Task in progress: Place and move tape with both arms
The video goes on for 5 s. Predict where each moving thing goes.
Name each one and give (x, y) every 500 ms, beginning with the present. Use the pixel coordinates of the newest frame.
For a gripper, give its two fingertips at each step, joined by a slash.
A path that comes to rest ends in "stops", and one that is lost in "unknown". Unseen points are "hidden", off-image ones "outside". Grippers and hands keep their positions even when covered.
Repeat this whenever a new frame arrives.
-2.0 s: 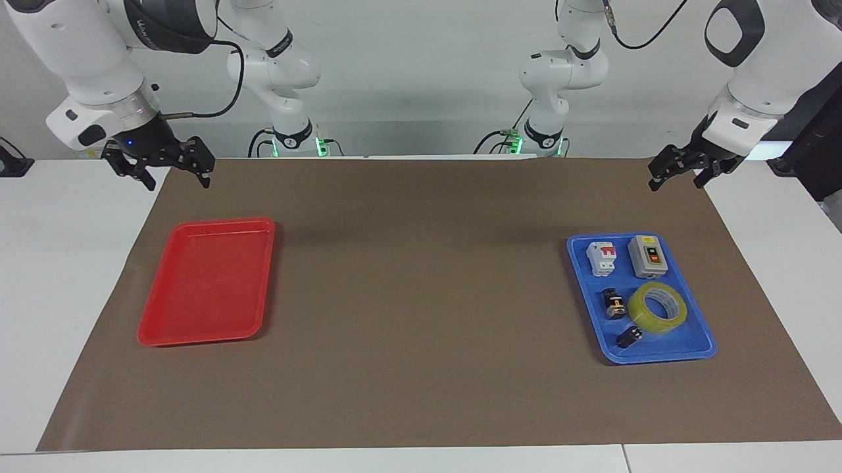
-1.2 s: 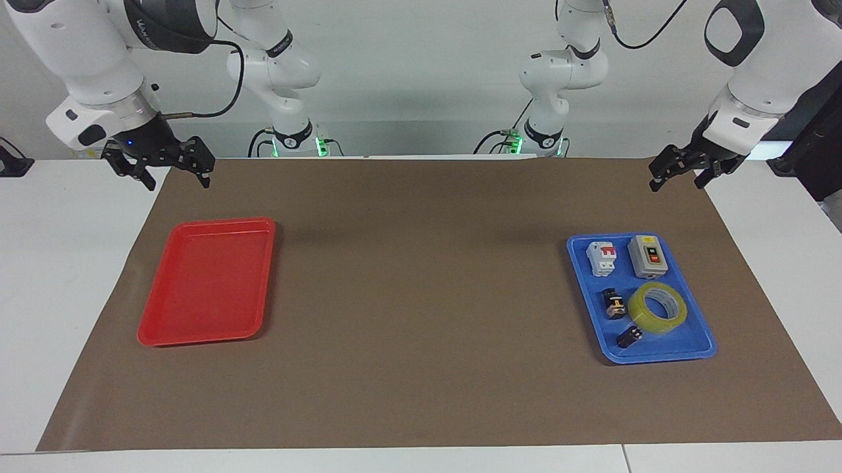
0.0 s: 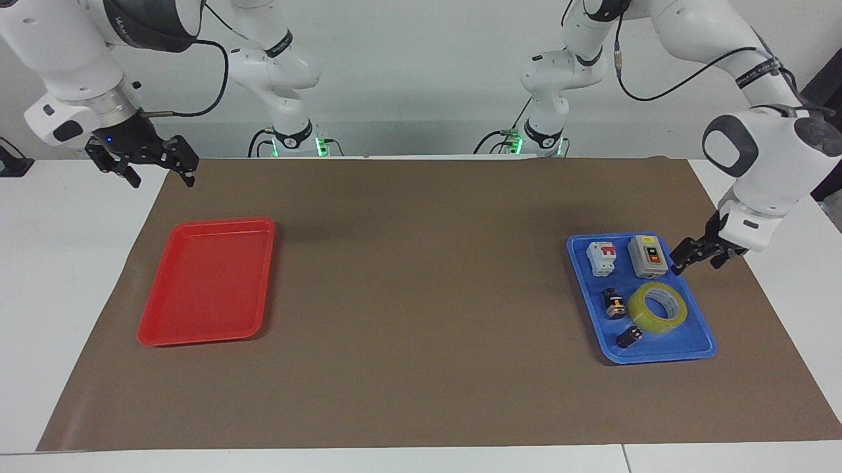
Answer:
yellow tape roll: (657, 307) (657, 307) (657, 307) (653, 301) (652, 280) (588, 267) (486, 269) (435, 272) (418, 279) stops
robot's left gripper: (682, 269)/(718, 262) (663, 294)/(697, 287) (654, 300)/(685, 293) (663, 300)/(673, 298) (677, 273)/(685, 271) (601, 269)/(609, 267) (497, 269)/(505, 268) (451, 277)/(459, 275) (432, 281)/(441, 280) (473, 259)/(508, 249) (558, 249)/(596, 241)
robot's right gripper: (139, 183)/(189, 183) (141, 183)/(192, 183) (141, 183)/(191, 183) (139, 183)/(190, 182) (140, 183)/(190, 182) (140, 183)/(191, 182) (141, 183)/(191, 182) (142, 183)/(192, 182) (142, 183)/(192, 182) (143, 183)/(193, 182) (241, 195)/(289, 192)

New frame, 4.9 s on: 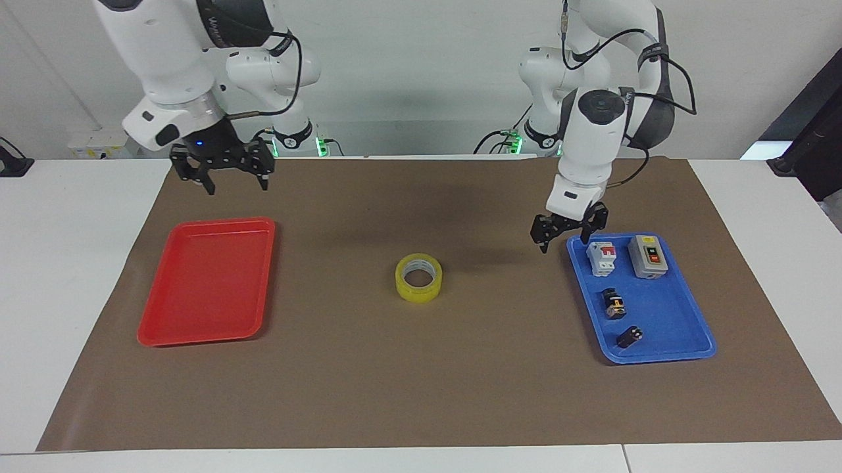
yellow tape roll: (418, 279) (418, 279) (418, 279) (418, 279) (402, 274) (303, 274) (240, 272) (212, 270) stops
robot's left gripper: (546, 251)/(583, 242) (616, 224)/(654, 218) (668, 189)/(709, 184) (655, 191)/(696, 187) stops
robot's right gripper: (212, 190)/(262, 186) (352, 245)/(395, 243) (382, 282)/(419, 280) (385, 280)/(408, 279) (387, 271)/(395, 271) (267, 279)/(277, 277) (200, 276)/(209, 275) (186, 275)/(195, 273) (188, 278)/(196, 276) (175, 278)/(204, 273) (155, 245)/(202, 238)

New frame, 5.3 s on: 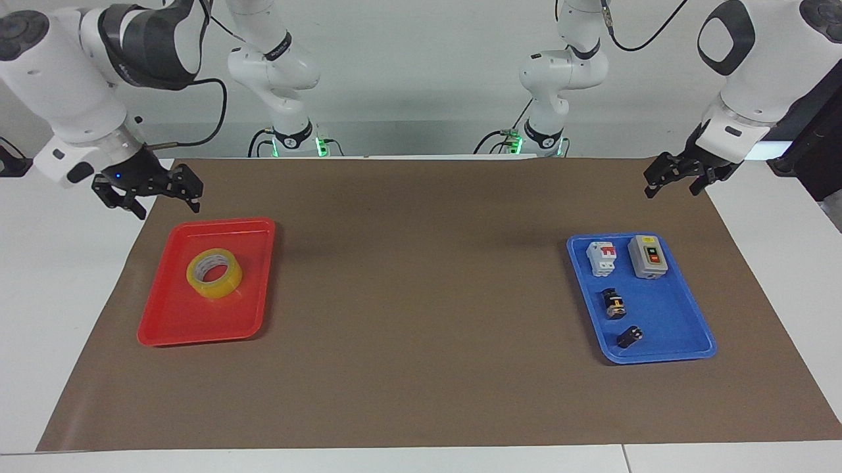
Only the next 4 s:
robot's right gripper: (145, 216)/(195, 210) (150, 178)/(199, 174) (163, 176)/(210, 172) (148, 181)/(198, 178) (142, 182)/(192, 180) (148, 182)/(198, 180) (139, 181)/(189, 181) stops

